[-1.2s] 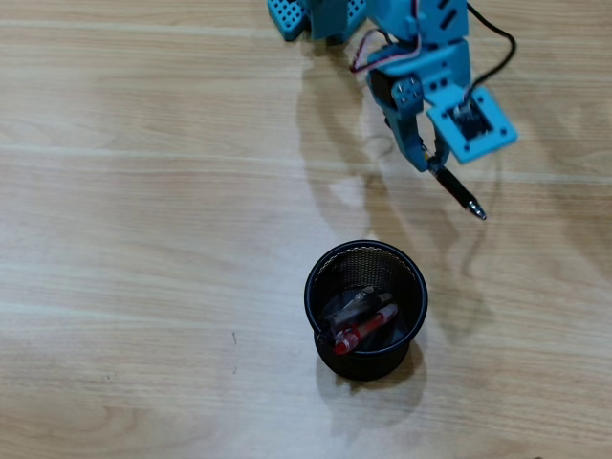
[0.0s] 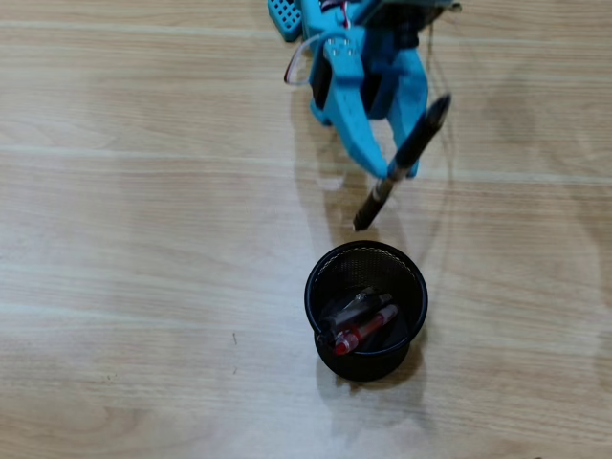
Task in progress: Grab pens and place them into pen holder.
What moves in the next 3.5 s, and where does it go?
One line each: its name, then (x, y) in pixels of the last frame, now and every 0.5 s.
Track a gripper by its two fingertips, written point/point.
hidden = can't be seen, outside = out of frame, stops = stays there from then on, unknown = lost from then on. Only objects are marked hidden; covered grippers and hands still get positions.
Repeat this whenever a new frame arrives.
black pen: (403, 162) (379, 257) (355, 305) (349, 303) stops
blue gripper: (384, 177)/(411, 177) (367, 243)/(397, 240) (361, 235)/(385, 234) (361, 197)/(369, 199) (336, 156)/(341, 155) (317, 128)/(320, 125) (312, 124)/(313, 121) (312, 124)/(313, 121)

